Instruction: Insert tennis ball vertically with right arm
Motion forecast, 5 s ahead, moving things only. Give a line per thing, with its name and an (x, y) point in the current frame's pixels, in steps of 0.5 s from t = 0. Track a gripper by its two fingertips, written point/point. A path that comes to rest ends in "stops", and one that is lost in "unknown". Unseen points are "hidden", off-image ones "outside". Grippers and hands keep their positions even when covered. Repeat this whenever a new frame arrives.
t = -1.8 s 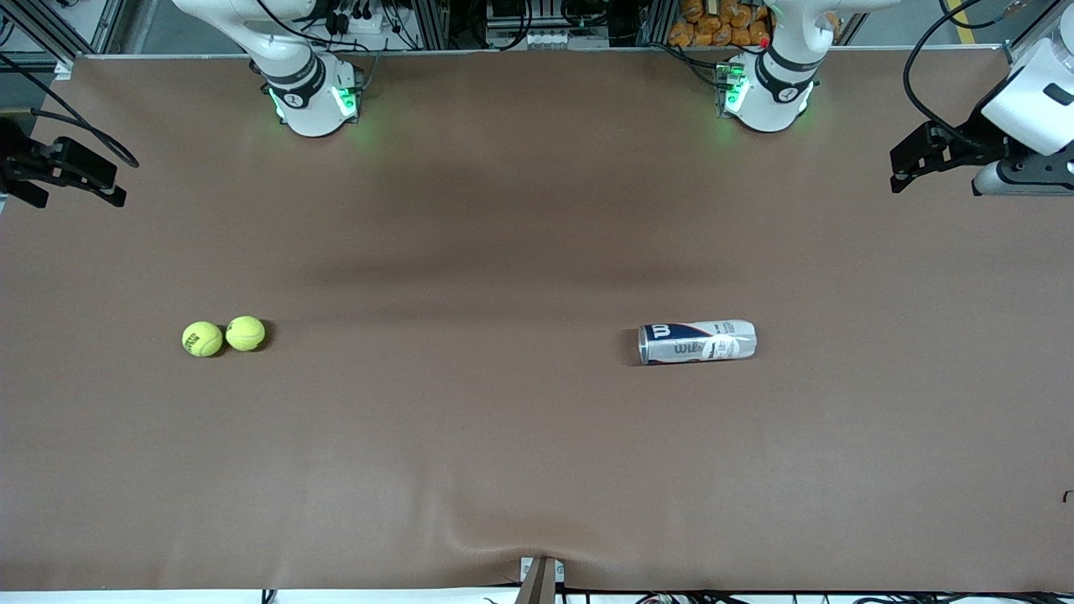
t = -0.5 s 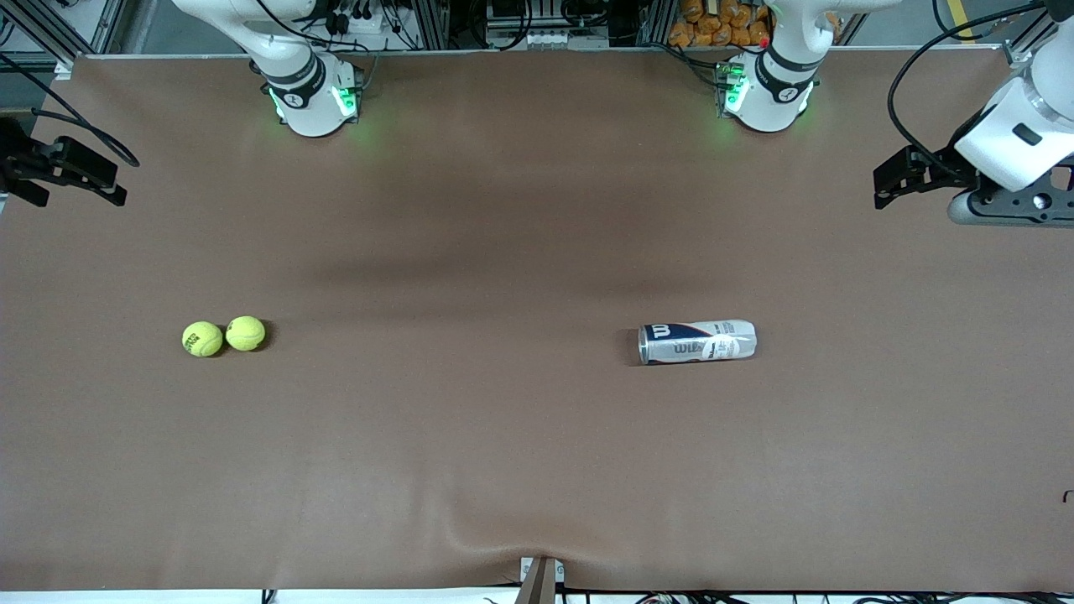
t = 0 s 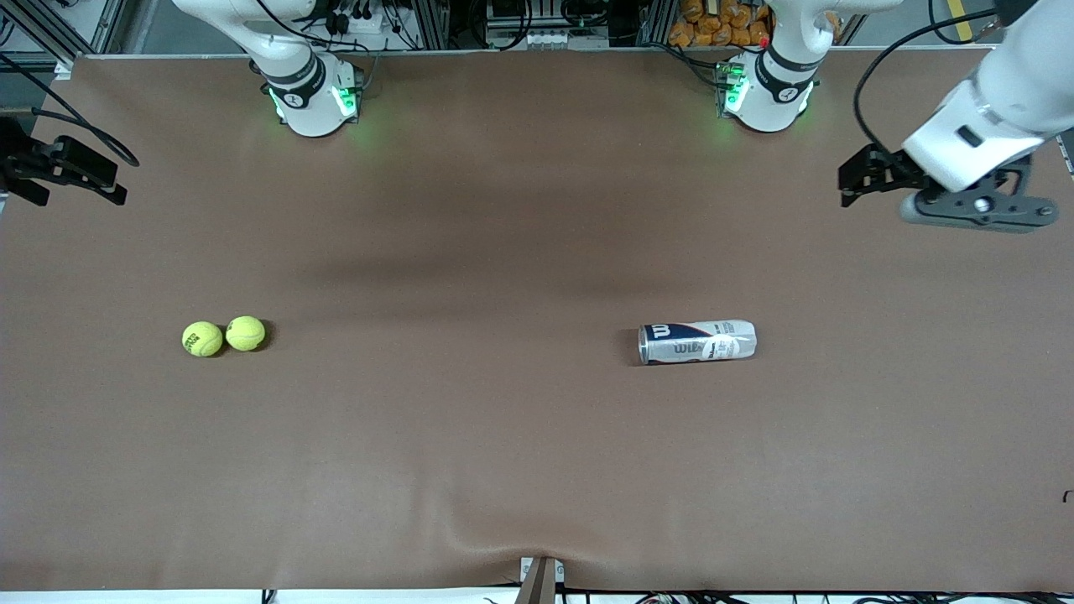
robot's left gripper: (845, 202)/(917, 209) (777, 220)/(842, 233) (732, 237)/(788, 258) (739, 264)/(783, 302) (750, 279)/(775, 327) (749, 289)/(764, 337) (733, 306)/(742, 352) (731, 310)/(737, 355) (730, 313)/(734, 357) stops

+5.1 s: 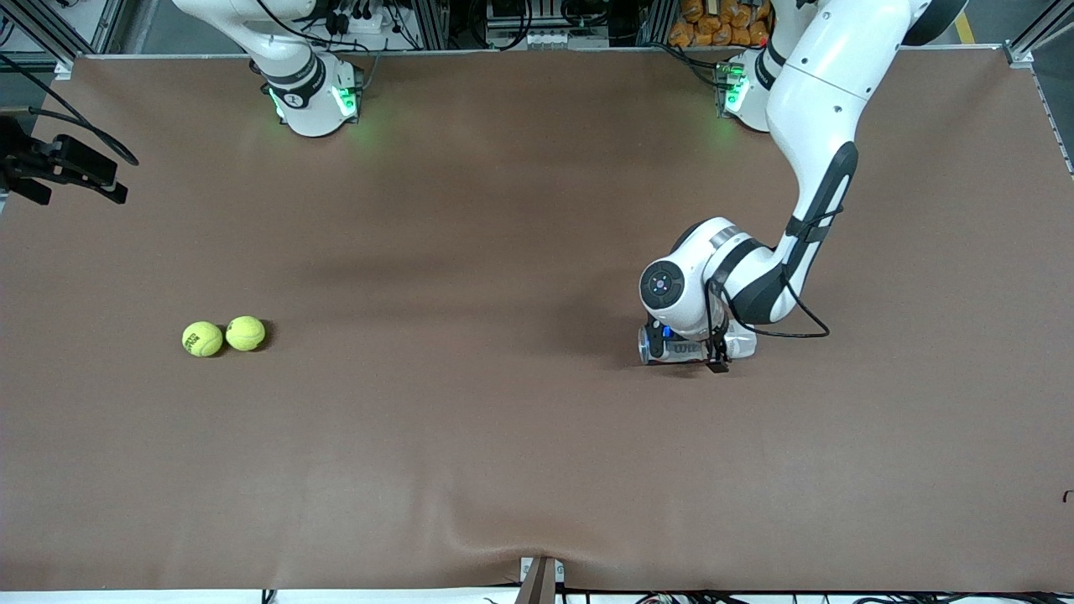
white and blue tennis ball can: (696, 342) (697, 343) (698, 345) (688, 348) (612, 345) (509, 325) (438, 302) (438, 302) (453, 307) stops
robot's left gripper: (722, 317)/(727, 359) (723, 323)/(726, 364) (723, 330)/(727, 364) (719, 333)/(722, 366) (639, 334)/(643, 368) (518, 324)/(530, 357) (440, 298)/(455, 329) (434, 308)/(451, 337) (447, 313)/(464, 339) stops
robot's right gripper: (51, 198)/(122, 196) (52, 198)/(122, 196) (52, 198)/(122, 196) (52, 198)/(122, 196) (52, 198)/(123, 196) (53, 198)/(123, 196) (52, 198)/(123, 196) (54, 195)/(124, 193) (52, 196)/(121, 195) (83, 264)/(143, 268) (142, 293)/(187, 311)

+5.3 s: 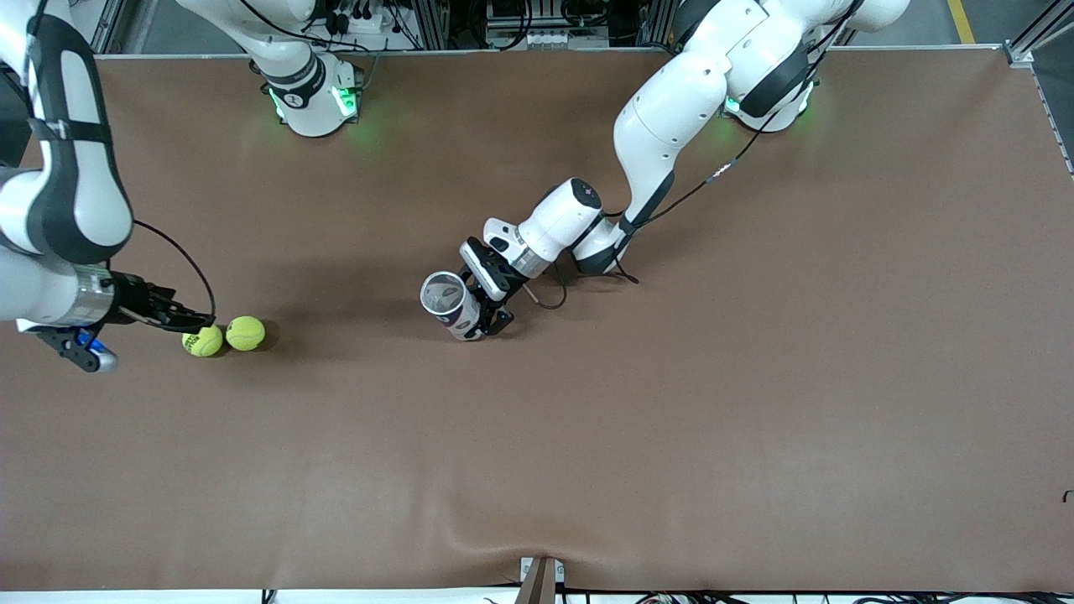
yellow tennis ball: (245, 334) (245, 334) (245, 334) (248, 335) (264, 342) (280, 349) (355, 343) (428, 309) (442, 306) (452, 304) (458, 306)
robot's right gripper: (173, 296)/(210, 320) (206, 297)/(237, 326) (224, 308)/(252, 337) (232, 315)/(259, 343) (243, 322)/(261, 342) (273, 333)/(289, 359) (353, 324)/(365, 357) (427, 291)/(440, 325) (453, 265)/(468, 297) (449, 253)/(467, 291) (425, 267)/(444, 316)

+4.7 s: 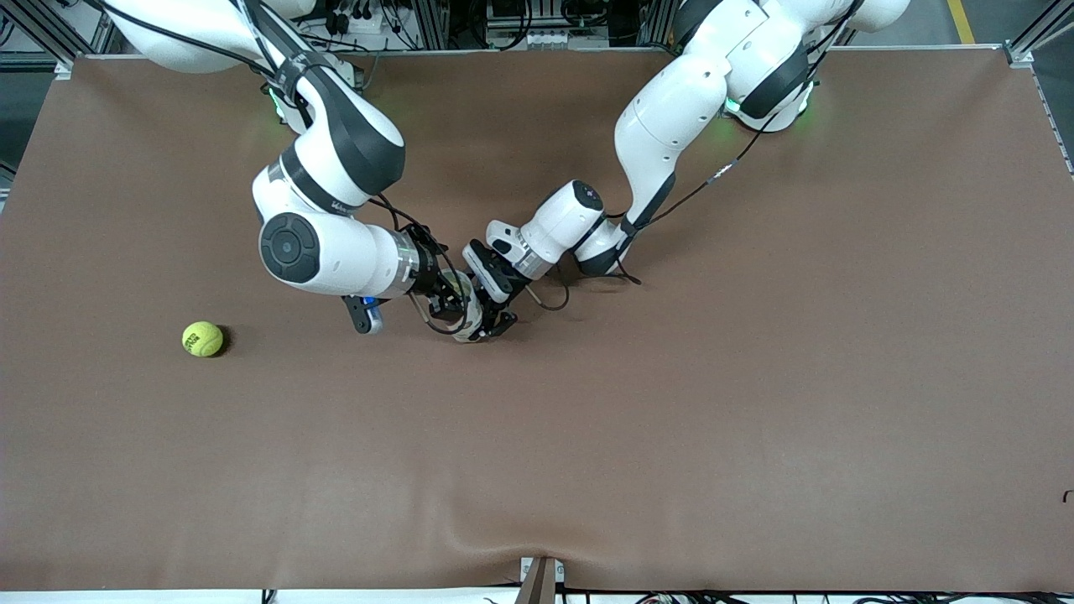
yellow tennis ball: (201, 339) (201, 339) (201, 339) (202, 339) (205, 339) (207, 339) (229, 338) (267, 337) (320, 329) (436, 297) (449, 283)
robot's right gripper: (445, 250)/(466, 297) (378, 292)/(398, 341) (236, 326)/(269, 360) (175, 325)/(215, 348) (167, 324)/(206, 343) (186, 327)/(223, 345) (194, 328)/(219, 341) (193, 326)/(218, 343) (310, 314)/(331, 342) (427, 279)/(444, 311) (445, 262)/(463, 291)

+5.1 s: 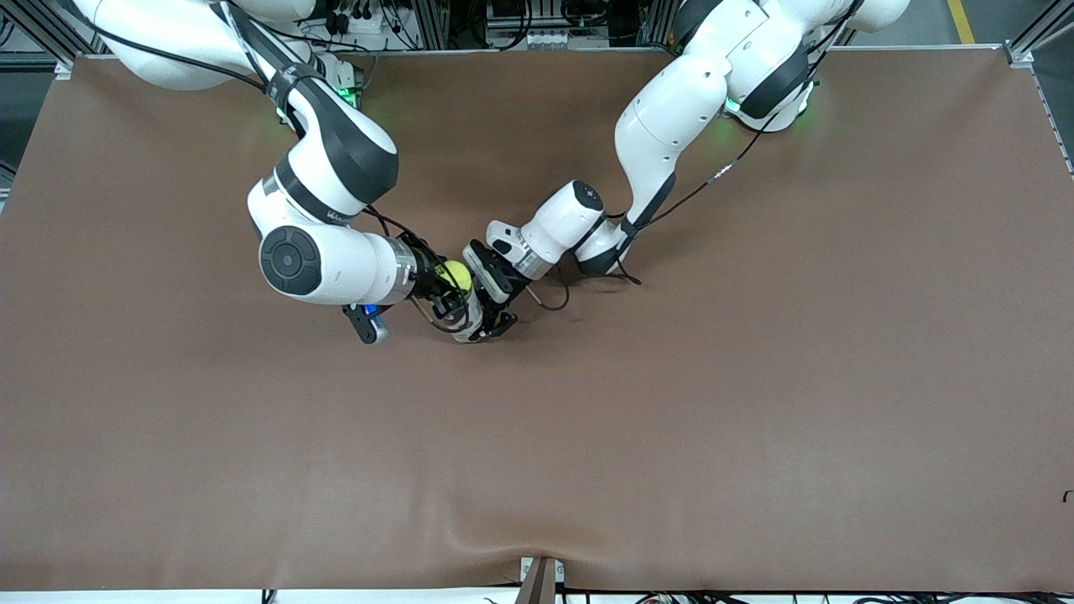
yellow tennis ball: (451, 280) (453, 294) (455, 302) stops
robot's left gripper: (451, 311)/(470, 339) (451, 311)/(470, 339) (451, 310)/(471, 340) (453, 309)/(477, 343) (456, 309)/(479, 343) (460, 308)/(482, 342) (469, 311)/(494, 344) (479, 306)/(504, 340) (483, 305)/(508, 338) (498, 304)/(525, 337) (519, 307)/(548, 341)
robot's right gripper: (444, 262)/(462, 291) (434, 260)/(460, 305) (385, 291)/(410, 339) (282, 343)/(318, 376) (161, 356)/(214, 370) (49, 285)/(117, 290) (55, 226)/(119, 232) (66, 229)/(130, 233) (36, 214)/(107, 216) (37, 220)/(108, 221) (33, 211)/(102, 214)

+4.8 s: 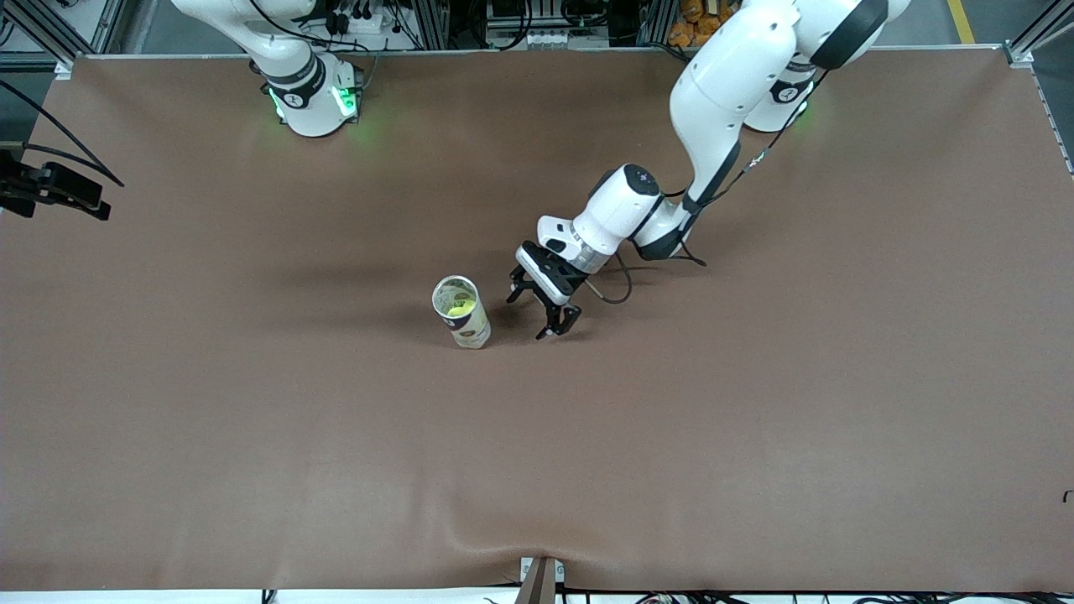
robot's left gripper: (509, 304)/(537, 338) (541, 314)/(573, 349) (588, 315)/(628, 348) (645, 326)/(692, 357) (701, 334)/(754, 361) (758, 315)/(814, 338) (847, 276)/(912, 294) (923, 201)/(1000, 207) (942, 164)/(1019, 165) (911, 166)/(984, 158) (902, 171)/(975, 160)

